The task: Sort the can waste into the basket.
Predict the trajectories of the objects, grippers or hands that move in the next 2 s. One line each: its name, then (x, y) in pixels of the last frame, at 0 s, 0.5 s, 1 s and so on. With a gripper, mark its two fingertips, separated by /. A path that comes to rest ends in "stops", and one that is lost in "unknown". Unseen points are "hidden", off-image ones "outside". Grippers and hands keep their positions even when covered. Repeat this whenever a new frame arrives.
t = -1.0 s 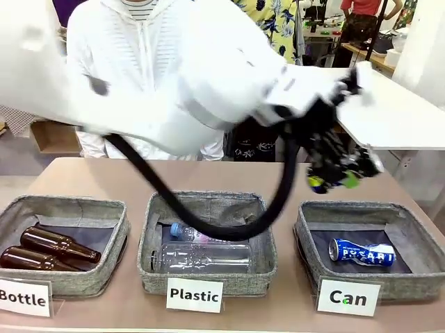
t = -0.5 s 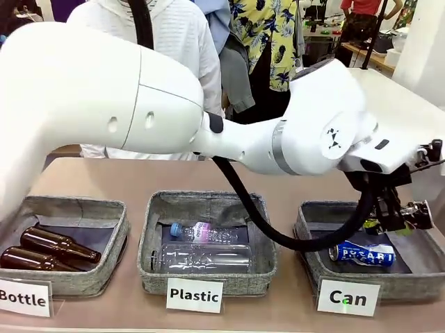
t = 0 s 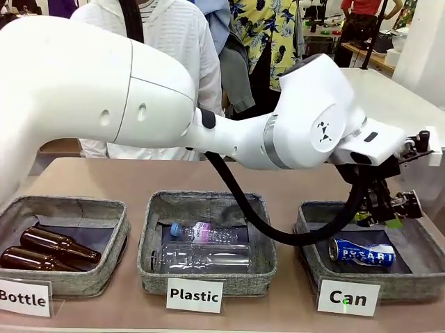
black and yellow can: (387, 209) (379, 235) (370, 262) (369, 267) (367, 266)
blue Pocari Sweat can: (362, 253) (357, 250) (353, 247) stops
robot's left gripper: (400, 231)/(394, 202) (399, 233)/(395, 202) (345, 178)/(334, 149) (224, 94)/(210, 89) (98, 124)/(95, 130)
robot's right gripper: outside outside outside (400, 175)/(389, 151) (311, 155)/(302, 125)

